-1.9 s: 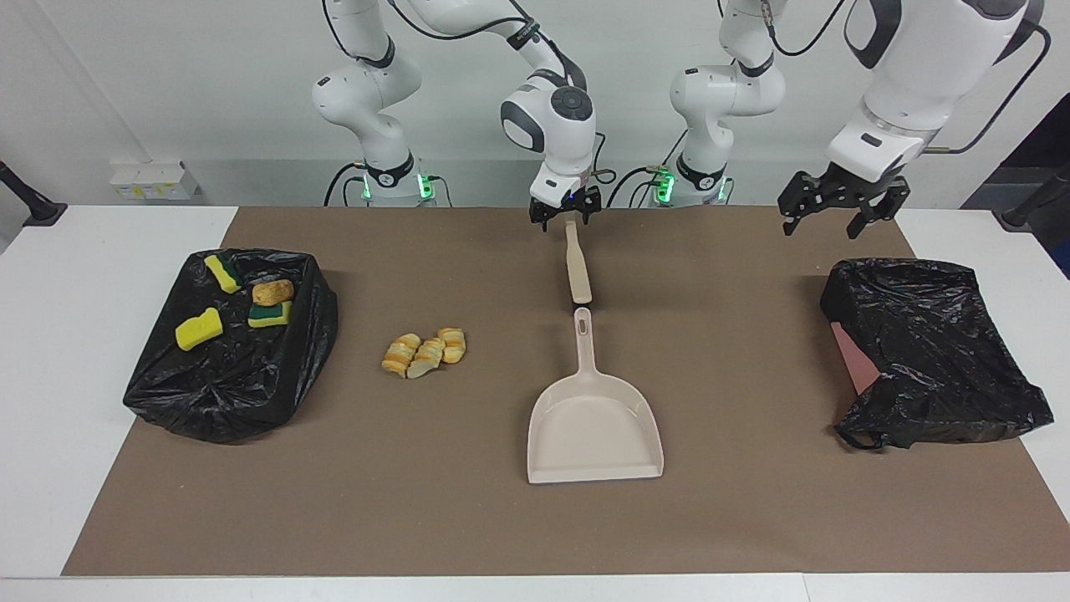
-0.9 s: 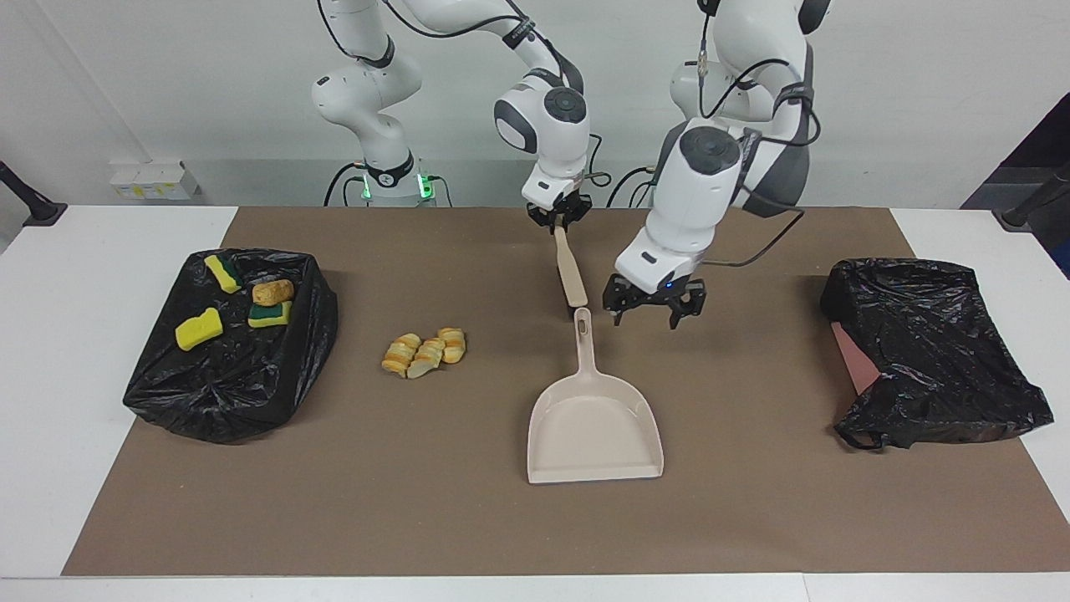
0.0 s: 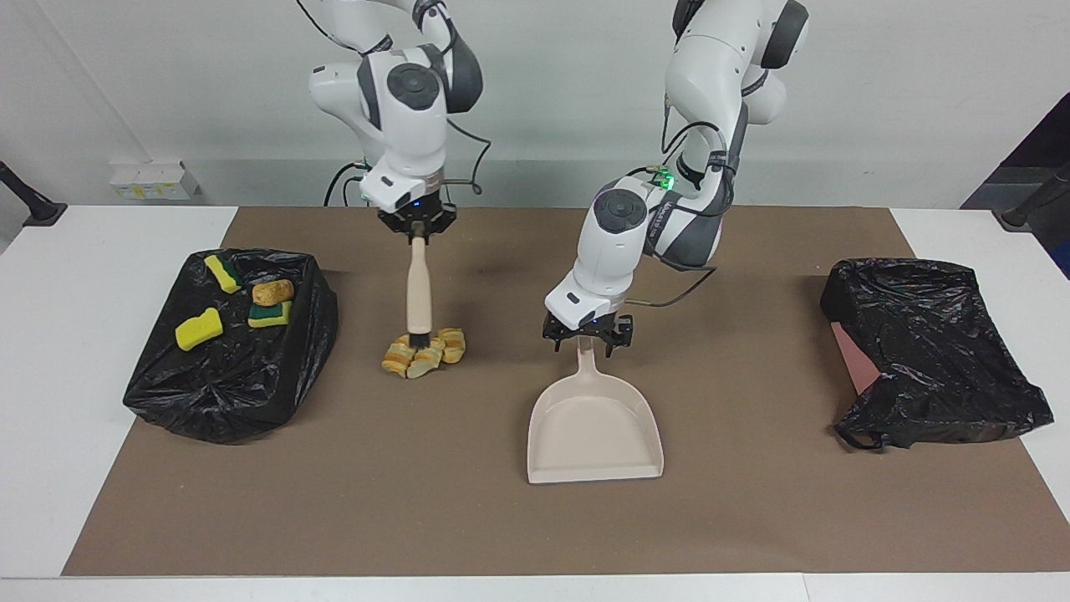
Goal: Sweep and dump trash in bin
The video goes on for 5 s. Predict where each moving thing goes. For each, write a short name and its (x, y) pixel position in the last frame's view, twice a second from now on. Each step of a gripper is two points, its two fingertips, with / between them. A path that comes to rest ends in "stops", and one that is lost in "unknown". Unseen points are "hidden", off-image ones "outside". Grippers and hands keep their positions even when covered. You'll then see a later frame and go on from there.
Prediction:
beige hand brush: (418, 288) (359, 308) (360, 316) (378, 325) (412, 323) (470, 311) (500, 302) (505, 288) (508, 254) (544, 253) (548, 254)
beige dustpan: (594, 420) (593, 416) (590, 399) (583, 366) (575, 330) (565, 312) (565, 315) (575, 325) (611, 333) (667, 319) (765, 305)
golden croissant: (401, 353) (401, 353) (402, 353) (406, 352) (434, 347) (492, 337) (533, 334) (560, 337) (598, 344) (655, 331) (753, 317)
long bread piece: (426, 356) (426, 356) (426, 356) (428, 356) (456, 348) (509, 328) (551, 322) (584, 327) (623, 335) (680, 320) (776, 305)
short bread piece: (451, 344) (451, 344) (451, 344) (452, 344) (475, 334) (510, 310) (539, 298) (566, 298) (603, 301) (656, 284) (749, 271)
robot's left gripper: (559, 349)/(606, 354) (572, 352)/(593, 353) (597, 322)/(613, 325) (627, 306)/(640, 315) (635, 291)/(642, 303) (620, 281)/(624, 293) (613, 287)/(617, 299) (633, 303)/(637, 315) (678, 315)/(683, 329) (740, 301)/(746, 315) (840, 290)/(849, 305)
robot's right gripper: (411, 242)/(424, 243) (348, 262)/(362, 262) (358, 272)/(370, 272) (376, 281)/(388, 281) (408, 280)/(419, 279) (460, 274)/(471, 272) (507, 267)/(518, 263) (487, 245)/(499, 243) (504, 207)/(516, 207) (539, 219)/(550, 219) (544, 225)/(556, 225)

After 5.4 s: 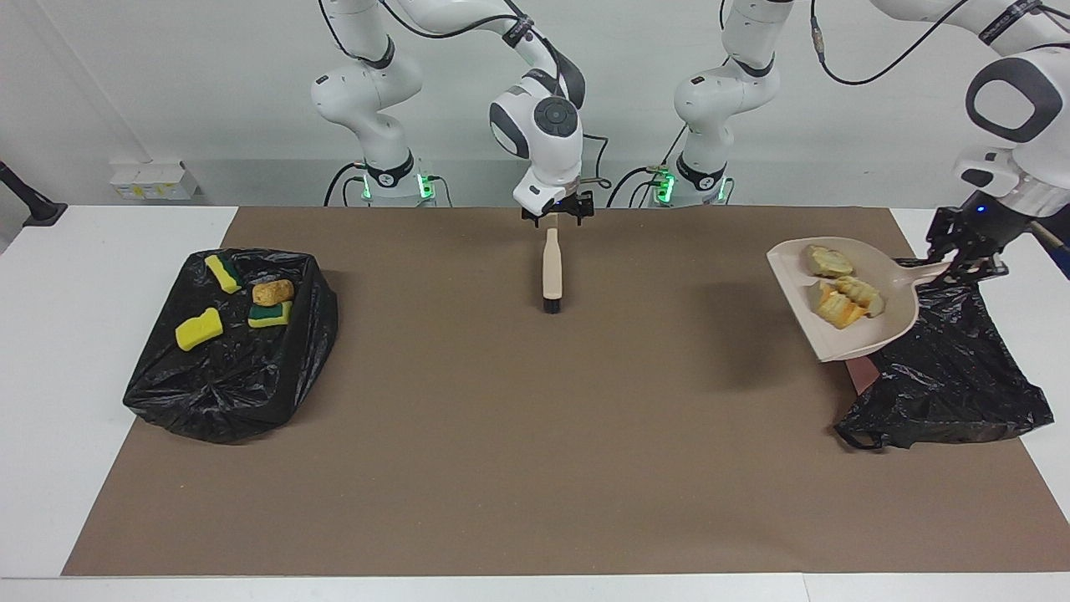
beige dustpan: (849, 293) (930, 292) (974, 297) (1001, 292) (999, 284) (920, 302) (823, 326) (743, 334) (663, 335) (615, 360) (583, 399)
golden croissant: (838, 306) (914, 306) (928, 317) (905, 326) (915, 331) stops
long bread piece: (859, 293) (939, 290) (939, 313) (887, 342) (888, 350) (888, 350) hidden (888, 350) stops
short bread piece: (829, 261) (900, 258) (915, 277) (895, 297) stops
robot's left gripper: (927, 271)/(937, 285) (1028, 248)/(1040, 261) (1058, 253)/outside outside outside (983, 230)/(1001, 242) (860, 252)/(880, 260) (753, 255)/(772, 259) (662, 254)/(681, 257) (609, 290)/(626, 292) (574, 333)/(590, 334)
robot's right gripper: (538, 225)/(575, 224) (518, 237)/(563, 234) (459, 245)/(510, 243) (362, 250)/(418, 249) (263, 235)/(323, 236) (224, 195)/(288, 196) stops

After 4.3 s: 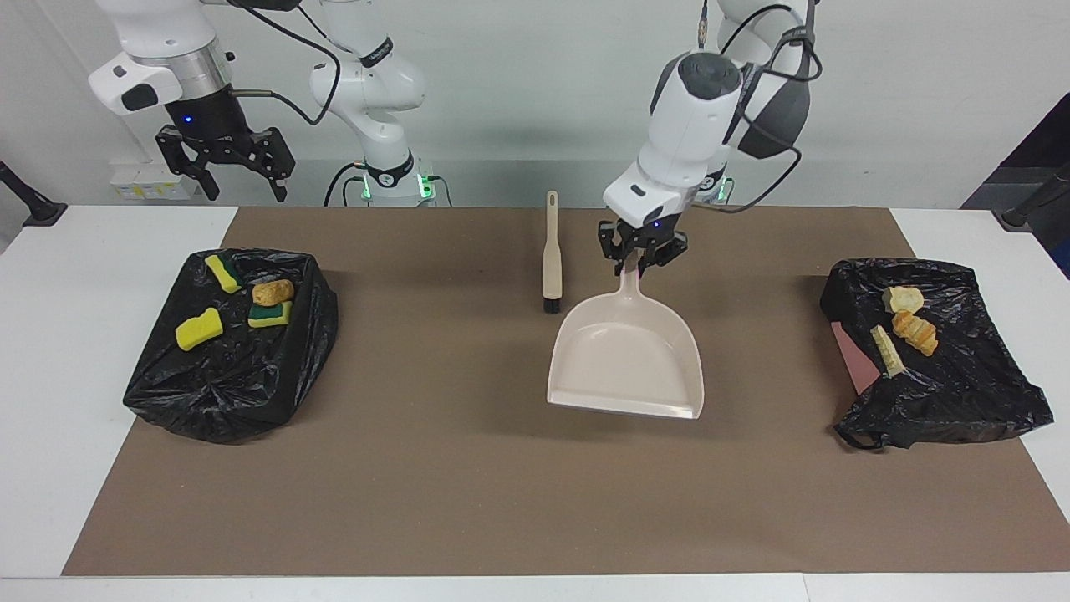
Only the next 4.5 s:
beige dustpan: (625, 348) (593, 387) (569, 402) stops
robot's left gripper: (620, 272)/(638, 274) (581, 326)/(597, 327) (561, 333)/(577, 335) (548, 329)/(583, 330) (600, 318)/(648, 314) (723, 296)/(773, 293) (784, 268)/(839, 267) (801, 239)/(859, 241) (809, 229)/(867, 232) (810, 225)/(868, 228)

